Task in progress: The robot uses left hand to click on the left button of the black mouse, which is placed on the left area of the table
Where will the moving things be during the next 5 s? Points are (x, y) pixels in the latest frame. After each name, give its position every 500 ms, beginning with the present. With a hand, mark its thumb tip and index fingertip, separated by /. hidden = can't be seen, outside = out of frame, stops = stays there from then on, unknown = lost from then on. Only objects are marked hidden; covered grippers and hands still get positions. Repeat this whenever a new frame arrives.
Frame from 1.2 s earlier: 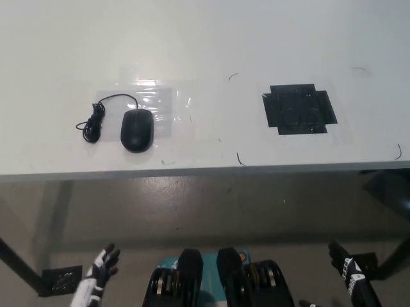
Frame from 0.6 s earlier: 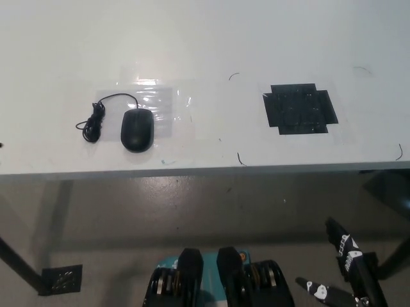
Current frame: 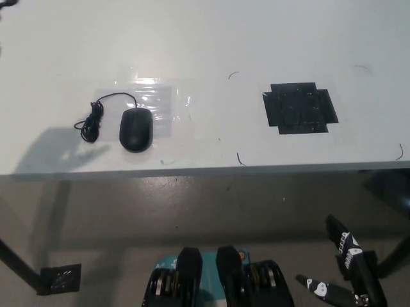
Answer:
left robot hand: (16, 1)/(0, 17) (40, 18)/(40, 32) (58, 37)/(45, 56) (89, 47)/(72, 64) (127, 56)/(105, 71) (137, 70)/(113, 82) (151, 77)/(126, 89) (154, 89)/(127, 100) (161, 99)/(133, 109) (165, 104)/(138, 113) (163, 106)/(137, 114)
right robot hand: (296, 277)/(329, 216) (296, 271)/(330, 209) (295, 265)/(327, 203) stops

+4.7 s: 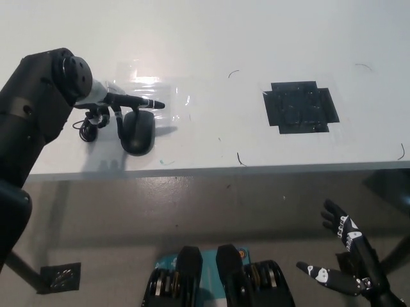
left robot hand: (164, 106)/(138, 114) (163, 107)/(137, 114) (160, 67)/(137, 76) (141, 0)/(109, 0) (164, 212)/(156, 189) (177, 303)/(179, 271) (155, 306)/(152, 261) (126, 306)/(115, 244) (122, 306)/(111, 240) (126, 306)/(116, 244) (127, 306)/(118, 248)
right robot hand: (297, 264)/(327, 200) (297, 264)/(327, 200) (298, 267)/(327, 203) (298, 270)/(327, 207) (299, 279)/(327, 217) (298, 286)/(325, 224) (294, 287)/(321, 225) (291, 287)/(316, 224) (290, 287)/(314, 223) (290, 289)/(315, 225) (291, 290)/(315, 226)

